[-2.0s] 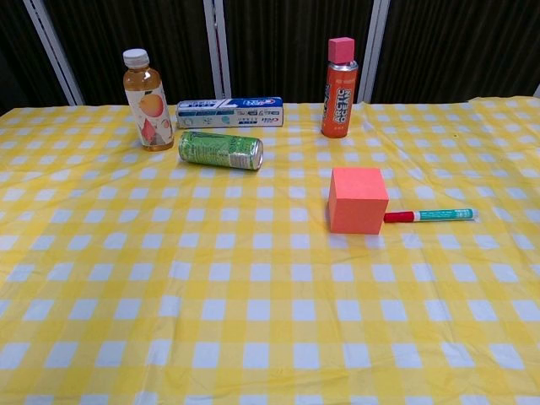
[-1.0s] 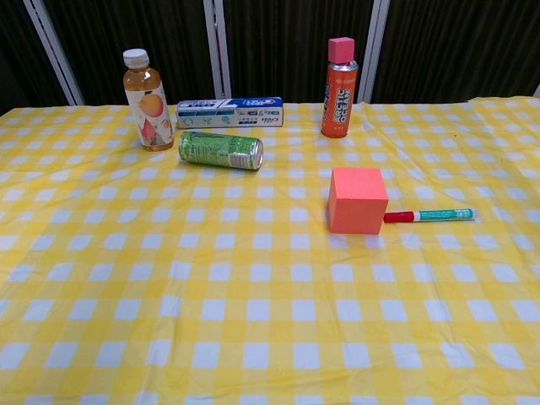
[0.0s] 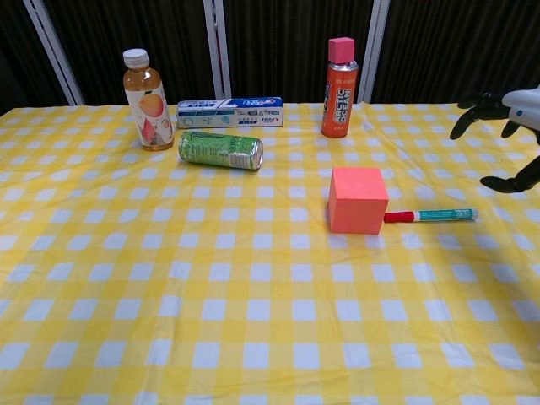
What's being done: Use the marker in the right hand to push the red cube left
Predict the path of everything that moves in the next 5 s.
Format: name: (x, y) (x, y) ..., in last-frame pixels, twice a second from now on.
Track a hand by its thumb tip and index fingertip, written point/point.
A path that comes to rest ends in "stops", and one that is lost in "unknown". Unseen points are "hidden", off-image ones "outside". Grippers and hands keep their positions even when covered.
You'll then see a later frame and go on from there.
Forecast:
large red cube: (357, 200) (357, 200) (357, 200) (357, 200) (357, 200) (357, 200) (357, 200) (355, 200) (341, 202) (314, 205) (309, 206)
teal marker with red cap: (431, 216) (431, 216) (431, 216) (431, 216) (430, 211) (442, 172) (451, 169) (436, 184) (415, 192) (387, 194) (402, 192)
right robot hand: (483, 181)/(452, 137) (462, 202)/(440, 170) (441, 214)/(421, 186) (426, 221)/(417, 203) (422, 218)/(419, 204) (435, 179)/(432, 165) (443, 177)/(440, 161) (428, 192)/(425, 177) (407, 199)/(404, 185) (384, 202)/(381, 188) (395, 201)/(393, 186)

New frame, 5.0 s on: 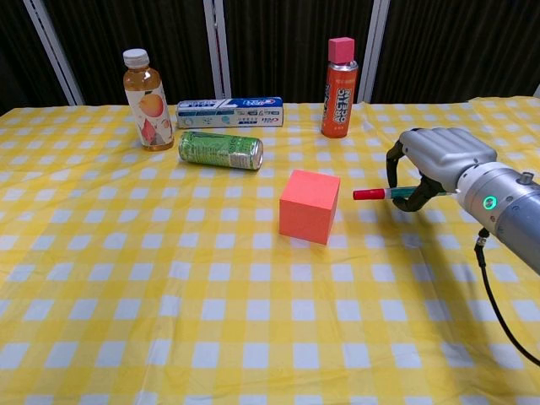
large red cube: (309, 206) (288, 204) (269, 208) (263, 210) (265, 211) (261, 211) (242, 213) (217, 216) (206, 218) (202, 219) (202, 219)
teal marker with red cap: (402, 192) (365, 191) (343, 197) (347, 196) (364, 196) (344, 208) (315, 207) (291, 209) (289, 209) (354, 191) (449, 185)
right robot hand: (395, 201)/(393, 186) (358, 199)/(357, 184) (337, 205)/(336, 190) (342, 204)/(341, 190) (360, 205)/(358, 190) (341, 216)/(340, 201) (313, 216)/(312, 200) (289, 218)/(288, 202) (287, 218)/(286, 202) (349, 200)/(348, 184) (438, 193)/(438, 177)

